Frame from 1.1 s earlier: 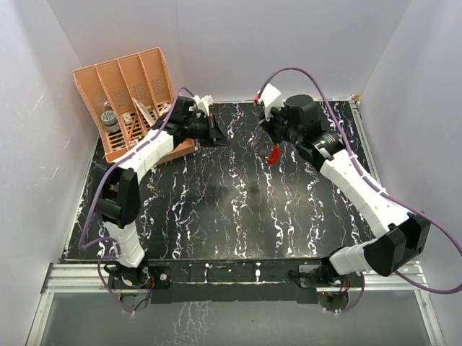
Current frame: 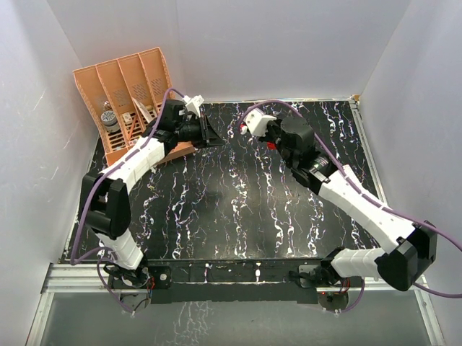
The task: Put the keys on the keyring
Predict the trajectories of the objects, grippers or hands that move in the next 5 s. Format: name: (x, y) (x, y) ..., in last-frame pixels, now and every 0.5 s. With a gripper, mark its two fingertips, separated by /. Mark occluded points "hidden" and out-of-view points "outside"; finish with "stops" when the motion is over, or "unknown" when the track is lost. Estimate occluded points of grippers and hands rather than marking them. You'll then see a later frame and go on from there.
metal keyring with red handle: (271, 144) (261, 146) (256, 145) (244, 147) (231, 159) (240, 152) (246, 154) (237, 176) (246, 172) (258, 174) (258, 174)
blue-headed key: hidden hidden hidden hidden (248, 151) hidden hidden hidden hidden (279, 169) (279, 170)
robot's left gripper: (223, 143)/(224, 143) (213, 143)/(217, 142) (210, 143)/(215, 141) (197, 141)/(213, 137) (190, 144)/(208, 140) (188, 144)/(206, 139) (189, 142)/(206, 138) (189, 145)/(206, 140) (189, 147)/(207, 142) stops
robot's right gripper: (279, 115)/(280, 114) (258, 109)/(259, 107) (266, 126)/(267, 125) (262, 139)/(263, 138) (244, 151)/(244, 150) (251, 137)/(252, 136) (235, 129)/(236, 129) (255, 161)/(256, 160) (270, 157)/(271, 157) (279, 162)/(293, 153) (276, 139)/(303, 132)

